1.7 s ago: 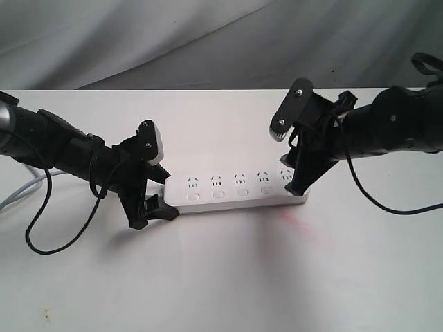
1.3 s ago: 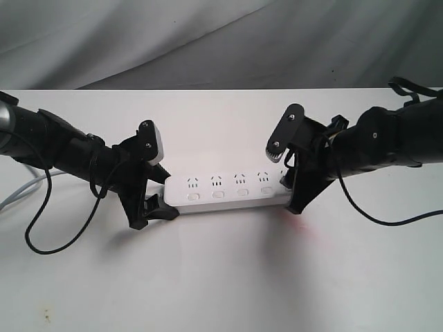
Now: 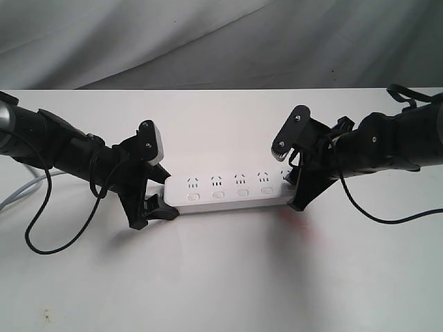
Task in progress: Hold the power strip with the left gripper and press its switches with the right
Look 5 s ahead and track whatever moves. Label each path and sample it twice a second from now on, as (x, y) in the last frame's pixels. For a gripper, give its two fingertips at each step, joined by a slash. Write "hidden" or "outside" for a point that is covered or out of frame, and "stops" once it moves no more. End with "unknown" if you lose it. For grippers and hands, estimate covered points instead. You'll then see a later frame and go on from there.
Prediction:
robot's right gripper: (289, 185)/(303, 161) (288, 183)/(302, 158) (285, 191)/(298, 167) (285, 190)/(298, 166) (285, 188)/(298, 164) (288, 188)/(302, 165) (291, 191)/(304, 168) (291, 189)/(304, 166) (288, 194)/(301, 171) stops

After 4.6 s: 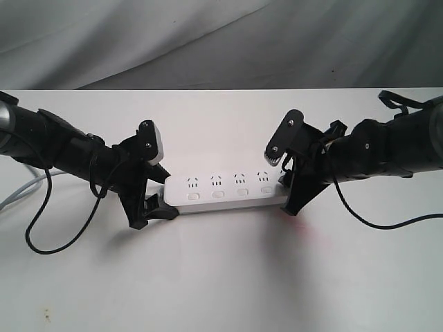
robot's right gripper: (285, 195)/(298, 173) (285, 192)/(299, 169) (291, 168)/(306, 143) (313, 127)/(336, 99) (410, 133)/outside (411, 250)/(440, 219) (420, 256)/(420, 256) outside outside outside outside

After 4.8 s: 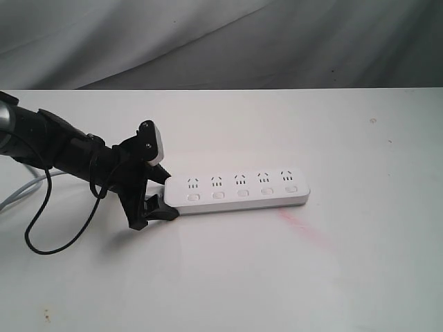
robot's left gripper: (171, 182)/(177, 215) (171, 182)/(177, 215) (171, 182)/(177, 215) (171, 182)/(177, 215) (168, 174)/(181, 218) (171, 120)/(194, 151) (105, 109)/(128, 135) (85, 162)/(111, 200) (108, 169)/(108, 169) outside outside

